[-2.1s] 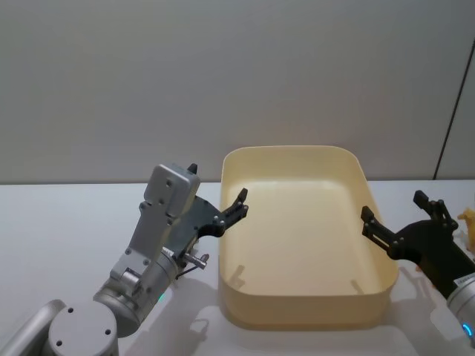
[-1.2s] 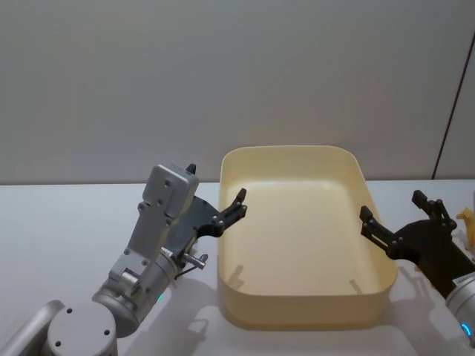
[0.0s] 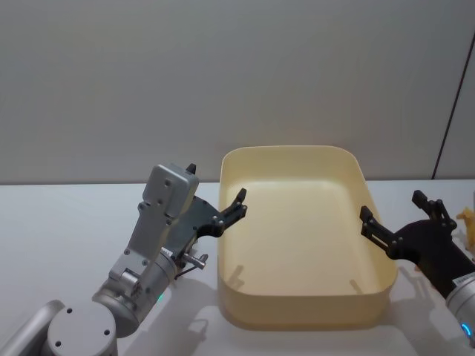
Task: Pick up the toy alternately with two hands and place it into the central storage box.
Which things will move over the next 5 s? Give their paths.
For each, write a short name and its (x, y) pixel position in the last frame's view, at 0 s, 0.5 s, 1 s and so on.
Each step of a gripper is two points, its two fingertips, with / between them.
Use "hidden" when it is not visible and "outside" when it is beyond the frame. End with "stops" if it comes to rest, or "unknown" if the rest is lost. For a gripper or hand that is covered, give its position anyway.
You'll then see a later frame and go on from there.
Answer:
orange toy tiger: (434, 262) (434, 262) (434, 262) (434, 262) (434, 262) (434, 262) (435, 253) (436, 230) (423, 191) (369, 193) (314, 273)
robot's right gripper: (364, 208)/(414, 192) (369, 209)/(419, 193) (411, 217)/(460, 202) (431, 240)/outside (437, 261)/outside (421, 265)/(459, 253) (424, 263)/(441, 257) (429, 246)/(444, 242) (418, 191)/(433, 186) (362, 179)/(382, 171) (334, 182)/(371, 165)

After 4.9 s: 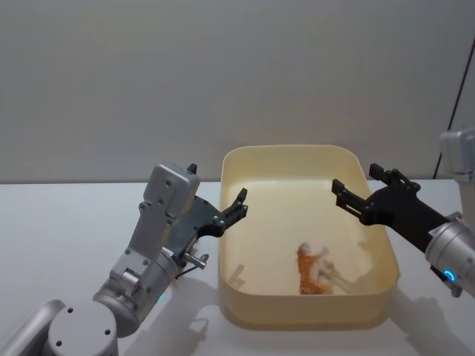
yellow toy lioness: hidden (472, 231) (472, 231) (472, 231) (472, 231) (472, 231) (471, 228) (465, 209) (404, 220) (344, 230) (306, 246)
robot's right gripper: (335, 181)/(369, 166) (367, 181)/(411, 164) (444, 191)/outside outside outside (463, 240)/outside (465, 237)/outside (457, 212)/(474, 209) (416, 171)/(433, 168) (342, 165)/(357, 160) (300, 169)/(332, 157)

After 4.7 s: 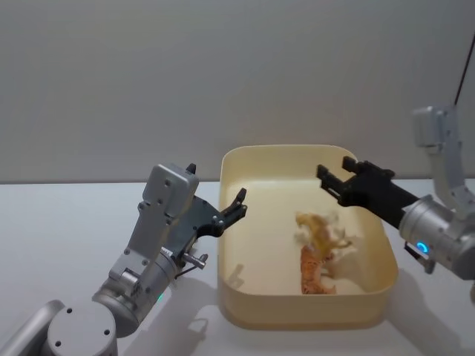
yellow toy lioness: (320, 234) (297, 255) (275, 275) (270, 279) stops
black toy animal: hidden hidden (181, 245) (181, 245) (181, 245) (181, 245) (181, 245) (182, 245) (186, 243) (194, 230) (199, 200)
robot's left gripper: (190, 169)/(238, 192) (185, 174)/(233, 197) (152, 216)/(201, 234) (151, 245)/(197, 264) (160, 242)/(202, 262) (149, 241)/(190, 259) (155, 232)/(194, 249) (166, 232)/(203, 249) (179, 236)/(201, 246) (187, 223)/(199, 228) (187, 193)/(200, 199)
robot's right gripper: (321, 166)/(343, 158) (291, 171)/(330, 156) (285, 171)/(324, 156) (283, 171)/(322, 156) (283, 171)/(321, 155) (283, 171)/(321, 155) (283, 171)/(321, 155) (283, 171)/(321, 155) (283, 171)/(321, 155) (283, 171)/(321, 155) (289, 164)/(328, 149)

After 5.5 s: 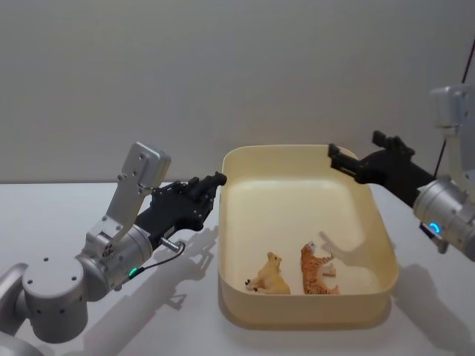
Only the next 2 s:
black toy animal: (204, 189) (224, 177) (247, 177) (261, 201) (258, 234)
robot's left gripper: (195, 184)/(208, 190) (215, 170)/(228, 178) (237, 167)/(248, 176) (260, 190)/(271, 201) (262, 192)/(284, 217)
robot's right gripper: (332, 145)/(374, 132) (359, 145)/(403, 133) (368, 146)/(412, 134) stops

